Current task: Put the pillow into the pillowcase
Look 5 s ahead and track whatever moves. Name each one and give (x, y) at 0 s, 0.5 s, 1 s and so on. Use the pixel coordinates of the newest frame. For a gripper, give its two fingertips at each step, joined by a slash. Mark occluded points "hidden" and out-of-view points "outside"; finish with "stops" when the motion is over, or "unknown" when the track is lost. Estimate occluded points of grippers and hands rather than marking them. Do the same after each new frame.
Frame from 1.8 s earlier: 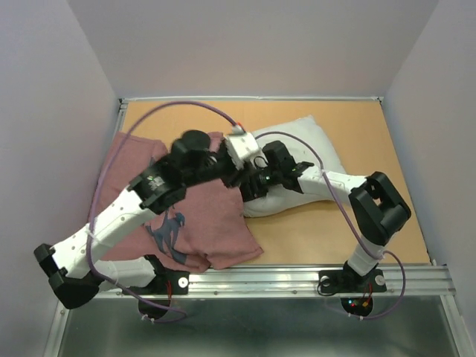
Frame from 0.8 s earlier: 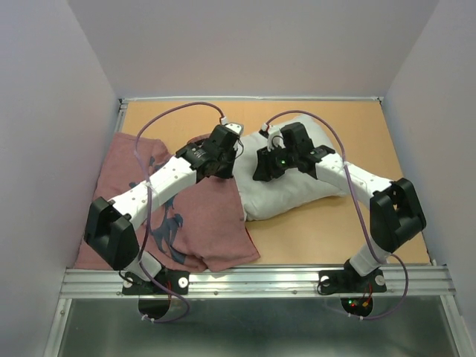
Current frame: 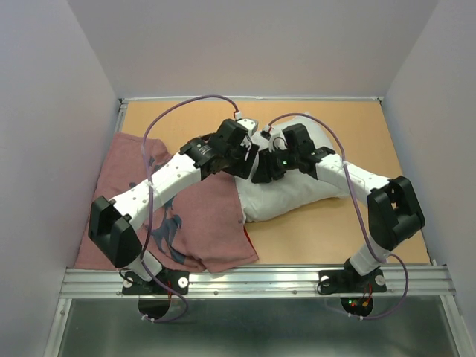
white pillow: (286, 170) (286, 170) (286, 170) (286, 171) (291, 174) (294, 181) (292, 184) stops
pink and red printed pillowcase: (168, 206) (168, 206) (167, 206) (167, 206) (165, 202) (161, 195) (159, 193) (159, 192) stops
robot's left gripper: (230, 163)/(249, 171) (222, 171)/(232, 174) (283, 132)/(283, 132) (228, 149)/(244, 154) (214, 167)/(225, 172) (250, 133)/(264, 142) (224, 134)/(245, 150) (220, 157)/(231, 167) (257, 158)/(258, 159) (255, 165)/(256, 166) (219, 120)/(236, 135)
robot's right gripper: (251, 182)/(256, 179) (251, 182)/(256, 180) (249, 179)/(253, 178) (262, 166)/(272, 163) (273, 172)/(283, 167) (280, 179)/(289, 175) (276, 168)/(290, 161) (271, 178)/(285, 170) (273, 177)/(274, 177) (272, 171)/(274, 170) (257, 185)/(270, 167)

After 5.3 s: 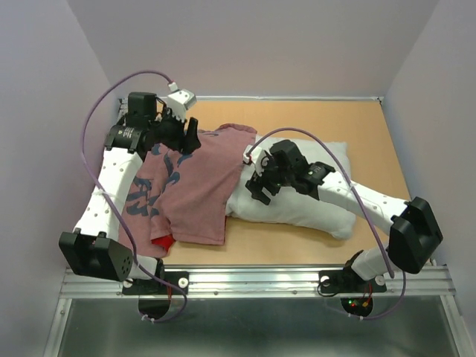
white pillow: (292, 186) (291, 186) (286, 181) (282, 176) (275, 166) (274, 165) (274, 165) (275, 165) (278, 171) (285, 185) (288, 185)
pink and red printed pillowcase: (165, 190) (165, 190) (162, 187) (158, 184) (153, 177) (152, 177) (155, 181) (158, 185) (162, 189) stops
robot's left gripper: (187, 135)/(201, 144) (183, 162)/(198, 180) (175, 177)/(186, 197) (182, 187)/(185, 212) (239, 206)/(227, 230) (232, 207)/(217, 226) (206, 195)/(198, 208) (268, 187)/(268, 187) (257, 209)/(257, 209) (240, 165)/(249, 190) (217, 161)/(234, 172)
robot's right gripper: (252, 196)/(261, 177) (248, 203)/(256, 180) (244, 214)/(245, 207) (236, 168)/(236, 168) (231, 145)/(231, 145) (230, 147)/(230, 147) (230, 148)/(230, 148) (228, 142)/(228, 142) (228, 186)/(228, 186) (231, 198)/(232, 198) (250, 160)/(254, 157)

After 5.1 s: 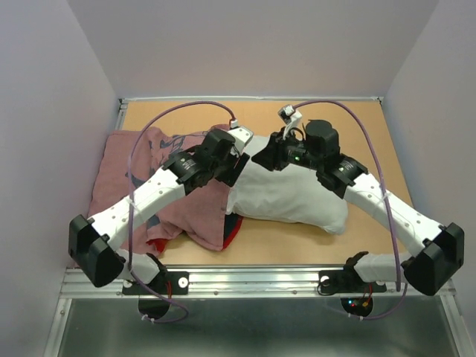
white pillow: (289, 184) (288, 185) (290, 185) (293, 184) (293, 184) (293, 184) (293, 183) (298, 184) (311, 185) (322, 187) (324, 192)
pink and red printed pillowcase: (164, 192) (164, 192) (167, 193) (171, 195) (173, 193) (173, 193) (173, 193) (180, 190) (192, 190) (200, 190) (202, 186)
robot's left gripper: (219, 163)/(236, 174) (228, 165)/(231, 168) (273, 165)/(273, 165) (259, 164)/(259, 164) (206, 123)/(219, 140) (186, 143)/(193, 158) (191, 152)/(191, 152) (198, 137)/(198, 137) (235, 161)/(235, 161) (240, 150)/(240, 150) (258, 151)/(258, 151)
robot's right gripper: (251, 158)/(255, 156) (250, 184)/(251, 184) (244, 182)/(245, 182) (252, 177)/(253, 178) (260, 155)/(272, 149) (256, 170)/(266, 165) (250, 170)/(255, 169) (253, 161)/(253, 161) (281, 159)/(281, 159) (313, 145)/(329, 143) (303, 170)/(308, 170)

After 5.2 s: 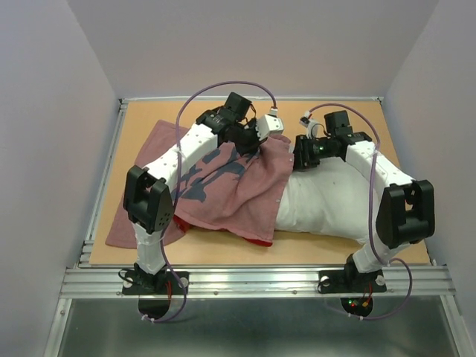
white pillow: (325, 193) (317, 195) (312, 197) (309, 198) (304, 196) (303, 196) (304, 198) (301, 194) (300, 192) (298, 192) (296, 192)
pink and red printed pillowcase: (203, 184) (196, 182) (192, 181) (190, 181) (187, 180) (186, 179) (193, 182) (192, 196) stops
robot's left gripper: (257, 151)/(257, 151) (247, 122)/(257, 147) (271, 147)/(284, 162) (311, 153)/(311, 153) (297, 140)/(304, 152) (248, 163)/(256, 180) (272, 184)/(272, 184) (266, 192)/(266, 192) (252, 153)/(257, 165) (222, 190)/(225, 214) (241, 225)/(234, 253)
robot's right gripper: (284, 169)/(287, 169) (297, 150)/(311, 149) (330, 168)/(351, 169) (321, 171)/(321, 171) (313, 161)/(322, 164) (320, 171)/(335, 167) (316, 183)/(316, 183) (308, 175)/(320, 175) (294, 195)/(305, 170) (285, 220)/(284, 193) (277, 204)/(277, 204)

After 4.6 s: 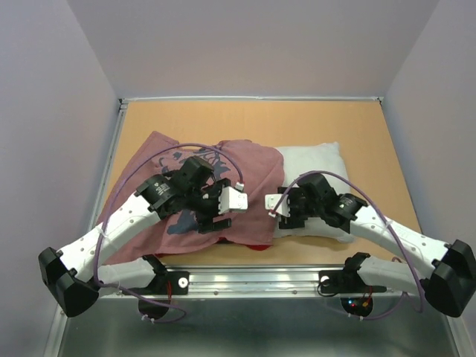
white pillow: (297, 192) (295, 192) (290, 203) (279, 199) (293, 192) (292, 191) (286, 198) (280, 194) (281, 185) (285, 185) (286, 186)
pink and red printed pillowcase: (190, 199) (190, 196) (181, 193) (170, 192) (200, 181) (204, 171) (201, 162) (198, 157) (197, 156) (206, 167) (206, 168)
robot's left gripper: (223, 204)/(223, 229) (244, 234)/(235, 260) (248, 226)/(248, 226) (241, 145)/(241, 145) (270, 133)/(270, 133) (253, 107)/(265, 124) (243, 155)/(257, 176) (230, 134)/(241, 147) (259, 142)/(259, 142) (294, 161)/(294, 161) (262, 137)/(276, 156)
robot's right gripper: (282, 219)/(281, 199) (276, 204)/(276, 204) (263, 203)/(263, 203) (242, 162)/(242, 162) (287, 159)/(287, 159) (357, 127)/(373, 132) (340, 186)/(353, 191) (329, 184)/(329, 184) (323, 168)/(323, 168) (312, 153)/(312, 153) (326, 138)/(339, 144)

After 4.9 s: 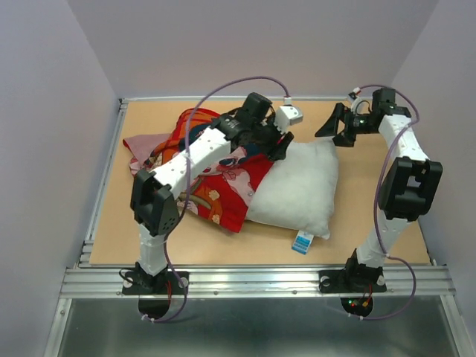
white pillow: (287, 185) (282, 190) (274, 170) (273, 165) (272, 163) (269, 162) (265, 162) (260, 162) (253, 161) (249, 173) (249, 173)
pink and red printed pillowcase: (206, 168) (204, 169) (194, 151) (193, 146) (193, 145) (192, 149) (191, 154) (190, 160) (190, 167) (184, 173) (183, 173)
robot's left gripper: (277, 146)/(284, 158) (229, 177)/(242, 197) (233, 133)/(249, 150) (214, 147)/(233, 165) (219, 163)/(235, 178) (244, 153)/(245, 155) (283, 179)/(283, 180) (269, 178)/(269, 178) (278, 185)/(278, 186) (253, 113)/(263, 131) (233, 121)/(246, 128)
robot's right gripper: (316, 135)/(327, 144) (319, 186)/(331, 189) (305, 163)/(316, 170) (305, 177)/(315, 187) (301, 182)/(303, 183) (300, 178)/(300, 178) (284, 170)/(285, 171) (281, 170)/(281, 171) (276, 172)/(276, 172) (300, 164)/(310, 170) (291, 154)/(299, 163)

